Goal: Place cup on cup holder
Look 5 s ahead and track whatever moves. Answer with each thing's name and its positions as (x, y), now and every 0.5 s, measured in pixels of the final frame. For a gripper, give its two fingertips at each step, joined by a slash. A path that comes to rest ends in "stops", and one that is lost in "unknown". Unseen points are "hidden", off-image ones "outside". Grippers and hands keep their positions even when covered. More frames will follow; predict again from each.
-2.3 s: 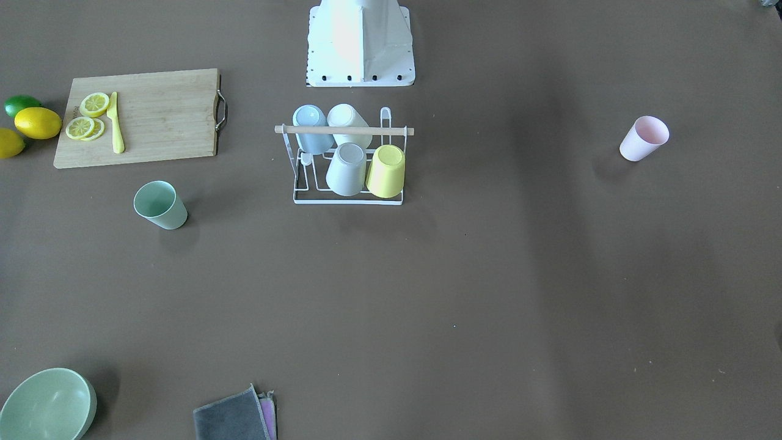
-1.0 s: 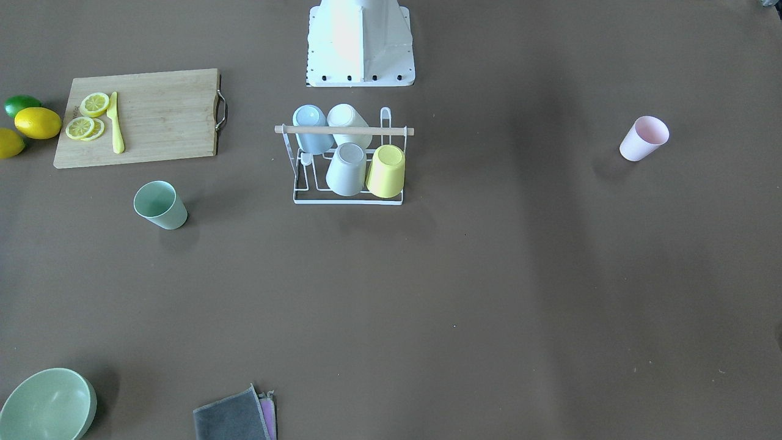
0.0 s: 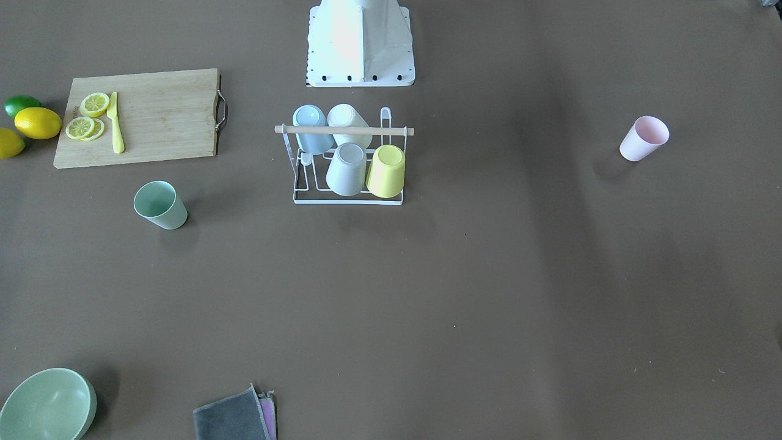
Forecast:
robot's left gripper: outside outside outside outside outside outside/(781, 156) (764, 168)/(721, 143) (693, 158)/(666, 126) (648, 157)/(633, 124) (631, 152)/(621, 118) (636, 145)/(627, 112)

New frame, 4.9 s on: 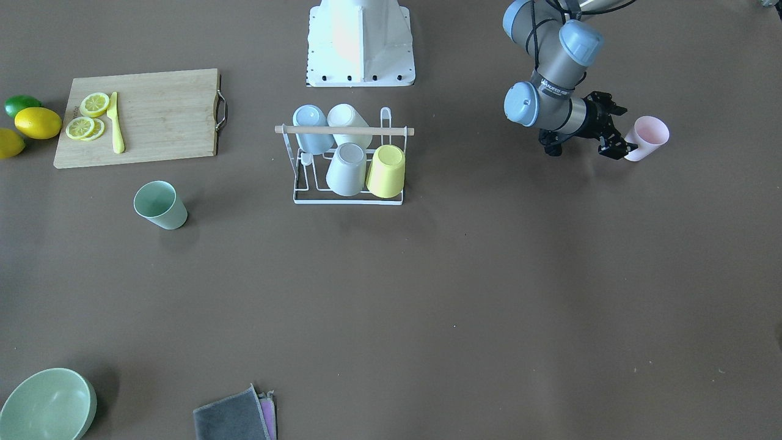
pink cup: (644, 138) (647, 139) (650, 140) (652, 140) (653, 139) (657, 139) stops
robot's left gripper: (634, 146)/(625, 113) (644, 150)/(635, 117) (650, 158)/(642, 124) (657, 160)/(649, 128) (663, 159)/(654, 127) (673, 157)/(663, 125) (677, 157)/(667, 125) stops
robot's right gripper: outside outside outside (22, 211)/outside (68, 211)/(10, 237) (127, 193)/(69, 217) (160, 186)/(107, 208) (172, 201)/(122, 224) (178, 202)/(133, 228) (186, 205)/(143, 233) (194, 200)/(154, 229)

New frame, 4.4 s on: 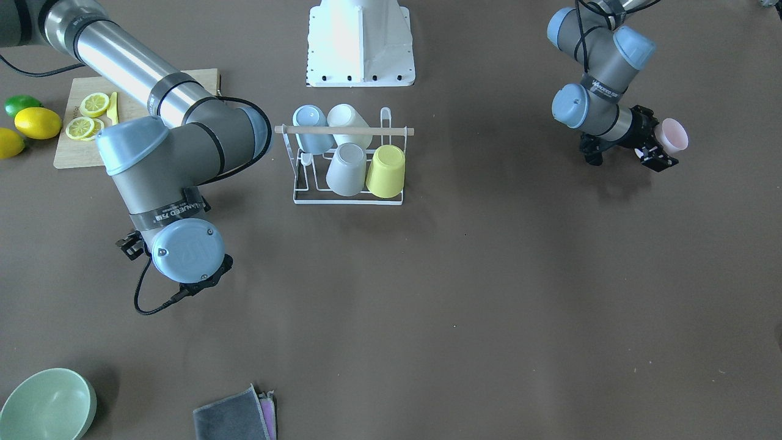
pink cup: (662, 139) (663, 140) (665, 142) (671, 147) (676, 152) (677, 162) (670, 181) (684, 180) (670, 185) (646, 183) (620, 179)
robot's left gripper: (674, 161)/(664, 130) (674, 162)/(664, 131) (675, 161)/(666, 133) (675, 159)/(667, 136) (683, 163)/(674, 139) (688, 180)/(676, 156) (683, 201)/(667, 176) (702, 203)/(679, 180) (686, 208)/(661, 187) (682, 214)/(651, 194) (654, 221)/(621, 202)
robot's right gripper: (182, 204)/(139, 232) (193, 201)/(153, 230) (194, 197)/(157, 226) (192, 196)/(155, 225) (183, 198)/(148, 229) (182, 197)/(148, 228) (181, 195)/(149, 226) (178, 195)/(146, 226) (169, 197)/(144, 225) (151, 194)/(126, 220) (126, 181)/(99, 208)

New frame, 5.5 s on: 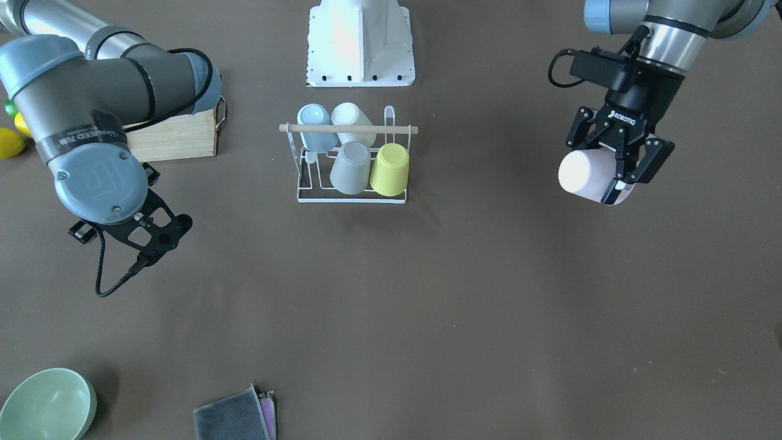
pink cup: (596, 176) (527, 109) (480, 52) (453, 40) (433, 55) (414, 65) (395, 75) (387, 81) (387, 85) (388, 89) (388, 94)
mint green cup: hidden (156, 219) (178, 217) (200, 219) (219, 223) (244, 221) (269, 219) (286, 197) (297, 176) (307, 160) (317, 145)
robot's left gripper: (602, 201)/(571, 181) (527, 138)/(503, 113) (461, 66)/(450, 39) (445, 51)/(438, 21) (415, 82)/(410, 54) (392, 94)/(388, 68) (379, 94)/(377, 70) (374, 96)/(373, 73) (375, 99)/(373, 78) (376, 105)/(374, 84) (377, 109)/(374, 88)
robot's right gripper: (136, 193)/(106, 221) (163, 199)/(132, 231) (197, 202)/(170, 237) (221, 200)/(198, 238) (233, 212)/(213, 250) (248, 220)/(228, 257) (285, 212)/(268, 247) (305, 188)/(290, 225) (307, 164)/(294, 201) (320, 153)/(308, 186) (334, 133)/(323, 163)

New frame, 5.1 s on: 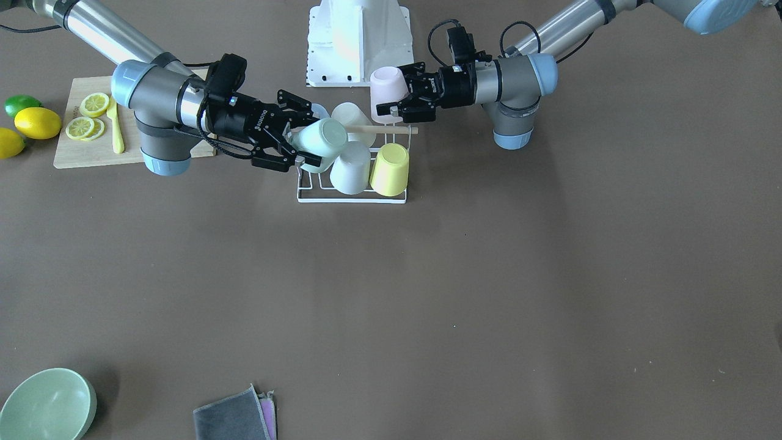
pink cup: (389, 94) (389, 104) (390, 114) (391, 121) stops
mint green cup: (318, 143) (314, 141) (310, 139) (307, 140) (307, 152) (307, 164) stops
robot's left gripper: (377, 110)/(374, 89) (377, 111)/(374, 89) (378, 112)/(374, 85) (379, 111)/(375, 83) (380, 111)/(374, 80) (388, 135)/(377, 101) (438, 185)/(416, 150) (530, 225)/(494, 195) (618, 228)/(570, 206) (652, 215)/(600, 202) (728, 193)/(673, 188)
robot's right gripper: (334, 131)/(323, 161) (333, 125)/(322, 155) (327, 127)/(317, 157) (319, 124)/(309, 153) (316, 119)/(301, 157) (309, 119)/(293, 158) (252, 121)/(236, 162) (167, 126)/(141, 170) (88, 137)/(48, 178) (15, 149)/outside outside

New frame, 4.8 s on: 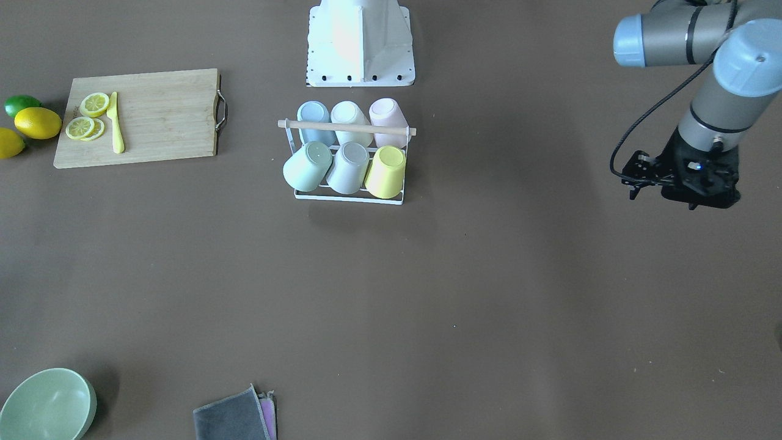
robot's left gripper: (686, 205)/(633, 196) (776, 172)/(724, 172) outside outside outside outside outside outside stops

